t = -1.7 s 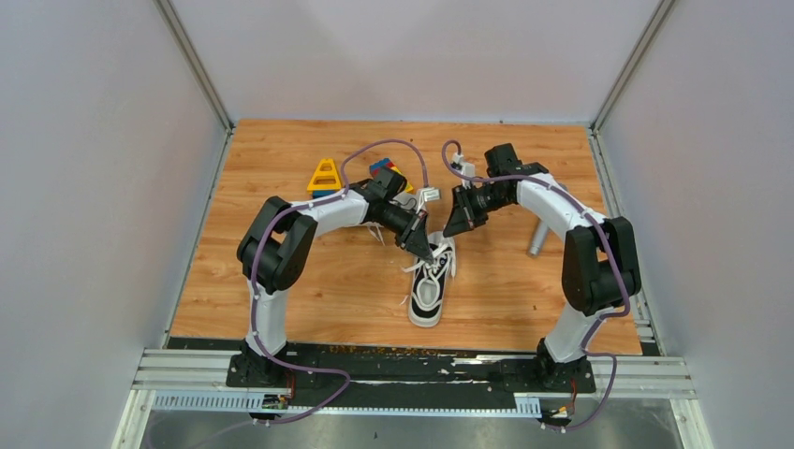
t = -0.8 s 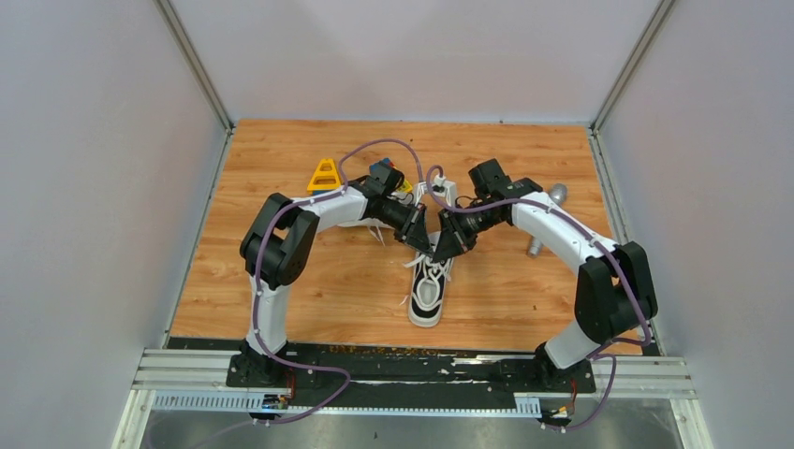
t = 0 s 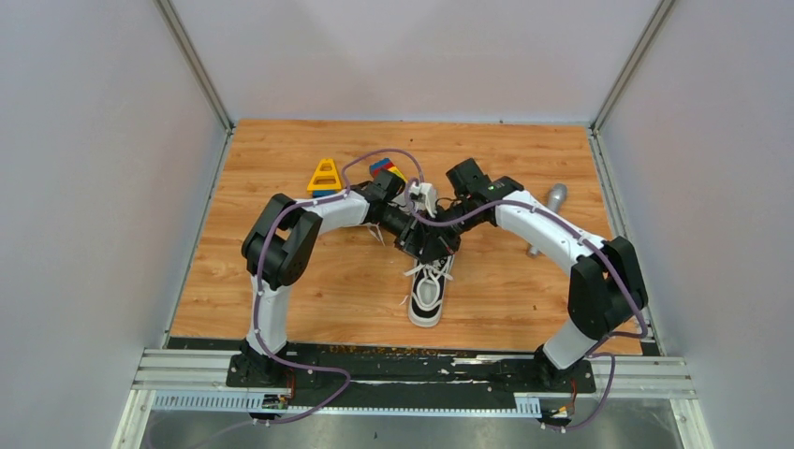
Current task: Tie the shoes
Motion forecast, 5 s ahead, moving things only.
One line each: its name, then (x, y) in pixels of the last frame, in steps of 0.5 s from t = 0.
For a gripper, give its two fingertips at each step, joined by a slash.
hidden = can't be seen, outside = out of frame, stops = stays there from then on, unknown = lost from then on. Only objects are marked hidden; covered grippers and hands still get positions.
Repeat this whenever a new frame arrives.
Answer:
robot's right gripper: (422, 261)/(422, 261) (434, 283)/(434, 282) (443, 280)/(447, 272) (445, 263)/(447, 259) (434, 266)/(434, 266) (432, 275)/(434, 272) (443, 271)/(447, 262) (446, 269)/(449, 264) (438, 258)/(438, 257) (432, 271)/(432, 270) (433, 267)/(433, 266)

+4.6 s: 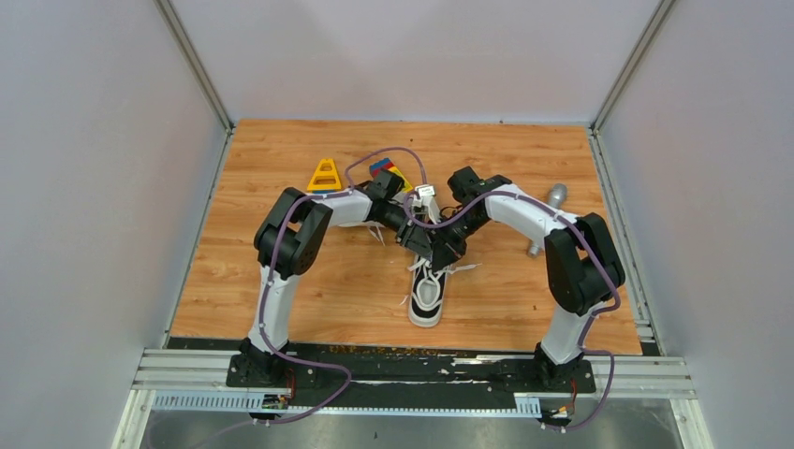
overturned sneaker with white sole: (377, 213) (375, 224) (378, 231) stops
robot's right gripper: (433, 269)/(433, 269) (430, 266)/(431, 265) (430, 267)/(430, 266) (433, 268)/(433, 267) (433, 268)/(433, 266) (432, 273)/(433, 271) (431, 275)/(432, 273) (431, 275)/(432, 274) (429, 276)/(432, 273) (439, 263)/(446, 251) (456, 257)/(458, 242)

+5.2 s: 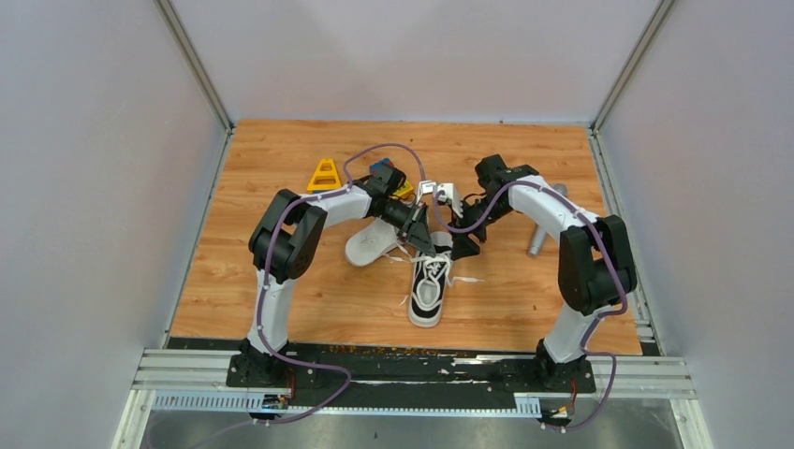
robot's right gripper: (451, 258)/(451, 242) (443, 266)/(442, 253) (437, 266)/(437, 257) (434, 263)/(434, 261) (437, 258)/(437, 257) stops

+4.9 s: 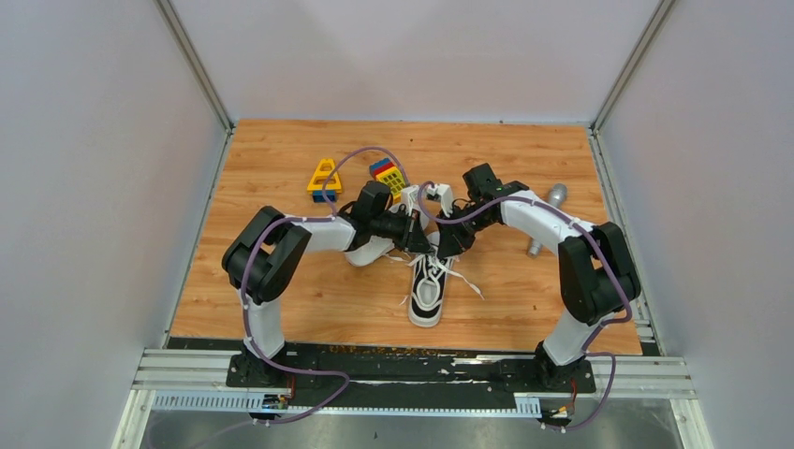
robot's right gripper: (437, 257)/(439, 255) (438, 252)/(442, 249) (455, 261)/(460, 253) (457, 278)/(460, 264) (453, 281)/(459, 268) (451, 289)/(456, 275) (453, 291)/(454, 279) (455, 268)/(455, 267) (446, 266)/(446, 265) (436, 276)/(437, 276) (436, 285)/(436, 285)

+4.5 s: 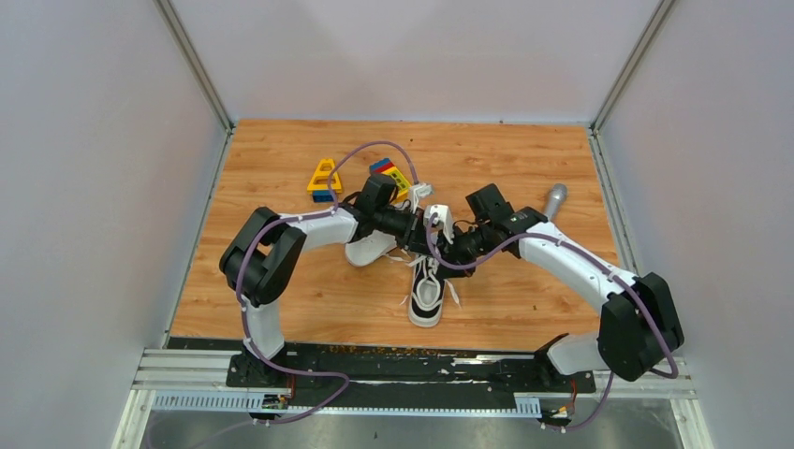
robot's right gripper: (436, 278)/(436, 277) (436, 285)/(436, 284) (441, 284)/(441, 283) (442, 283)/(442, 282) (440, 283)/(440, 283) (440, 283)/(440, 282) (438, 284)/(440, 279) (448, 285)/(451, 275) (461, 259)/(460, 244) (445, 258)/(440, 243) (444, 268)/(437, 253)

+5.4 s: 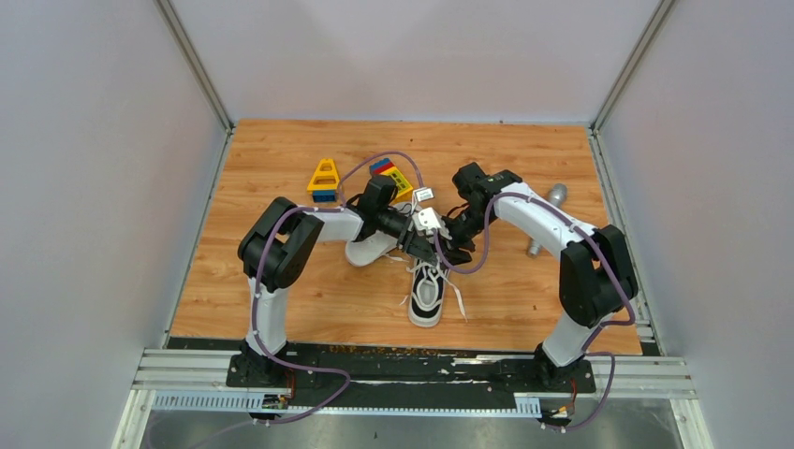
robot's left gripper: (438, 263)/(438, 263) (438, 263)/(438, 263) (437, 264)/(437, 264) (436, 265)/(436, 265) (435, 263)/(435, 263) (431, 258)/(431, 258) (429, 253)/(430, 254) (431, 253)/(433, 255) (432, 249)/(433, 254) (422, 227)/(426, 236) (412, 229)/(417, 245)

